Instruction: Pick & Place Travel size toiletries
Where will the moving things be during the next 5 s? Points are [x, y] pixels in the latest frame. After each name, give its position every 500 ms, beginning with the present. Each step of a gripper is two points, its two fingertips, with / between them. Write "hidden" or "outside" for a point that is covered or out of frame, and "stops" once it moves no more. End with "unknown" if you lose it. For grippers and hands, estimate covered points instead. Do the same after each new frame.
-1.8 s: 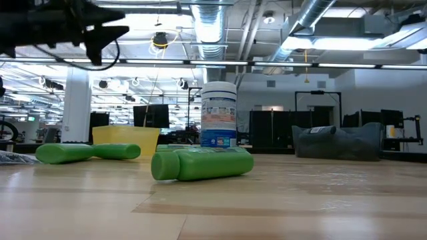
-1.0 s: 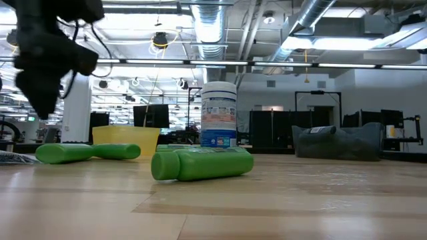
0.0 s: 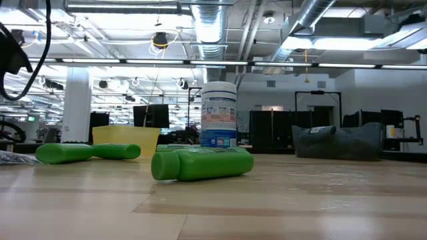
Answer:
clear plastic zip bag: [5, 159] [5, 159] [6, 158] [7, 158] [19, 157] [32, 153] [66, 112] [100, 71] [133, 33] [153, 15] [158, 12]
small green bottle: [65, 153] [65, 153] [66, 153] [67, 153] [75, 153] [87, 153] stops
robot's left gripper: outside outside outside outside outside outside outside [4, 102]/[4, 102] [95, 17]/[95, 17] [109, 0]/[109, 0] outside
robot's right gripper: outside outside outside outside outside outside outside/[423, 59] [276, 14]/[273, 21] [216, 3]/[210, 4] [205, 13]/[201, 11] [202, 13]/[200, 13]

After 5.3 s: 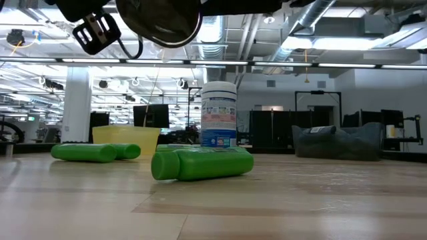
robot's left gripper: outside [121, 10]/outside [124, 15]/outside [138, 21]/outside stops
robot's right gripper: [201, 10]/[201, 10] [268, 24]/[268, 24] outside outside outside outside outside outside outside outside outside

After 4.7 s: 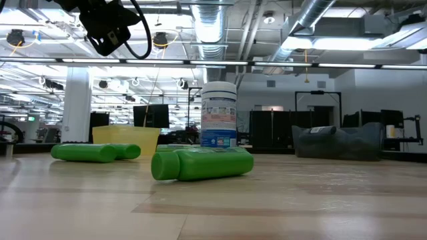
small green bottle: [84, 153] [84, 153] [84, 153] [84, 153] [84, 153] [84, 153] [84, 153] [83, 153] [82, 153] [85, 150] [102, 134]
robot's left gripper: [139, 20]/outside [139, 20]/outside [139, 20]/outside [139, 20]/outside [140, 20]/outside [140, 18]/outside [156, 36]/[143, 10] [123, 116]/[114, 109] [96, 145]/[84, 144] [78, 160]/[69, 161] [95, 128]/[90, 122]
robot's right gripper: outside outside outside outside outside outside outside outside [334, 19]/[334, 20] [303, 42]/[303, 42] [302, 64]/[302, 64]

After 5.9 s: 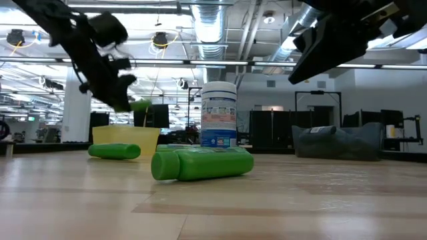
small green bottle: [132, 106] [129, 135] [126, 148] stops
small green bottle: [114, 151] [114, 151] [114, 151] [114, 151] [112, 151] [110, 151] [114, 137] [123, 112] [128, 99] [122, 128] [123, 140]
robot's left gripper: [123, 107]/[130, 107] [117, 133]/[125, 135] [122, 124]/[133, 127] [143, 87]/[140, 80] [133, 129]/[122, 130] [127, 154]/[114, 158] [127, 149]/[121, 150] [150, 93]/[151, 94] [131, 94]/[137, 96] [122, 122]/[128, 125] [131, 117]/[143, 120]

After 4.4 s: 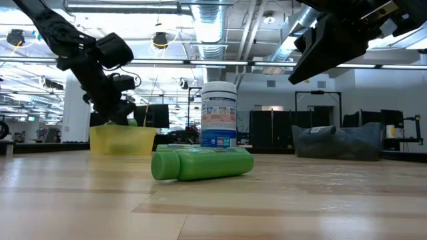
small green bottle: [121, 125] [123, 140] [124, 142] stops
small green bottle: [179, 150] [179, 150] [179, 150] [179, 150] [179, 150] [176, 141] [161, 95] [131, 108] [121, 131] [121, 141] [121, 141]
robot's left gripper: [122, 120]/[128, 123] [124, 122]/[135, 127] [166, 85]/[167, 81] [186, 125]/[184, 125] [181, 152]/[180, 155] [182, 148]/[182, 150] [164, 88]/[169, 89] [121, 108]/[129, 109] [117, 126]/[125, 128] [125, 118]/[140, 118] [167, 80]/[174, 70]

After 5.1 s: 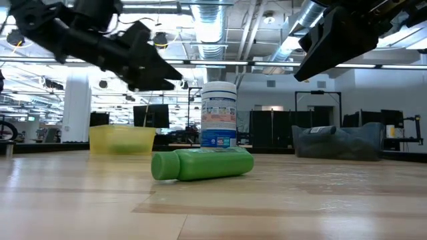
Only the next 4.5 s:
small green bottle: [216, 155] [216, 155] [215, 155] [210, 155] [208, 155] [181, 111] [131, 103] [122, 117] [123, 132] [123, 137]
robot's left gripper: [175, 84]/[182, 75] [227, 109]/[243, 105] [239, 141]/[259, 141] [217, 154]/[237, 158] [217, 158]/[228, 162] [200, 113]/[208, 117] [134, 98]/[143, 100] [133, 113]/[142, 114] [133, 124]/[144, 125] [161, 86]/[172, 77]
robot's right gripper: [298, 78]/[298, 78] [300, 73]/[300, 73] [306, 71]/[306, 71] stops

